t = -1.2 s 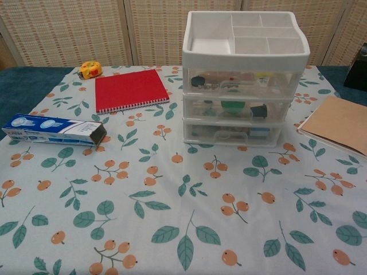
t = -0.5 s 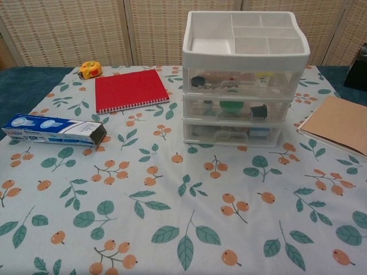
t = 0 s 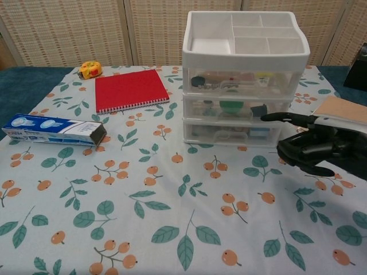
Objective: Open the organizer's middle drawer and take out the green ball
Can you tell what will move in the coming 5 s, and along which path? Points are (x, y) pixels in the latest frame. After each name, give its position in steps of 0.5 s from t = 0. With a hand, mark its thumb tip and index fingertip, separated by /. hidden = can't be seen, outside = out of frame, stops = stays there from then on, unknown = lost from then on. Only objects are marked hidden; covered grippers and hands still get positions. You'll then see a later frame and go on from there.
white plastic drawer organizer: (240, 76) (240, 76) (240, 76) (238, 75) (235, 75) (233, 75) stops
clear plastic drawer: (234, 96) (234, 96) (233, 96) (232, 95) (230, 96) (228, 100) (227, 108) (227, 112) (227, 112) (226, 119) (225, 129)
green ball: (232, 101) (232, 101) (231, 101) (228, 100) (226, 102) (224, 107) (223, 116) (223, 119) (222, 120) (220, 127) (217, 138)
black and silver robot hand: (284, 150)/(261, 119) (242, 145)/(228, 118) (230, 143)/(218, 118) (225, 143)/(214, 118) (224, 143)/(211, 120) (223, 149)/(207, 125) (225, 162)/(206, 135) (230, 164)/(209, 129) (248, 150)/(223, 115) (259, 150)/(233, 126) (262, 158)/(233, 144)

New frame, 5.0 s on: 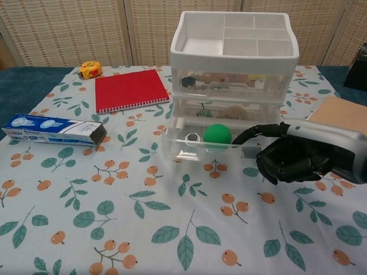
green ball: (217, 137) (216, 140) (220, 141) (216, 141) (218, 141) (217, 141) (219, 142) (227, 122) (307, 99) (322, 146) (297, 163)
black and silver robot hand: (261, 158)/(233, 146) (270, 153)/(238, 118) (259, 120)/(228, 90) (250, 123)/(231, 110) (237, 121)/(217, 117) (237, 147)/(204, 125) (236, 148)/(206, 132) (239, 132)/(216, 113) (316, 114)/(297, 87) (331, 160)/(313, 134) (312, 174)/(289, 137)

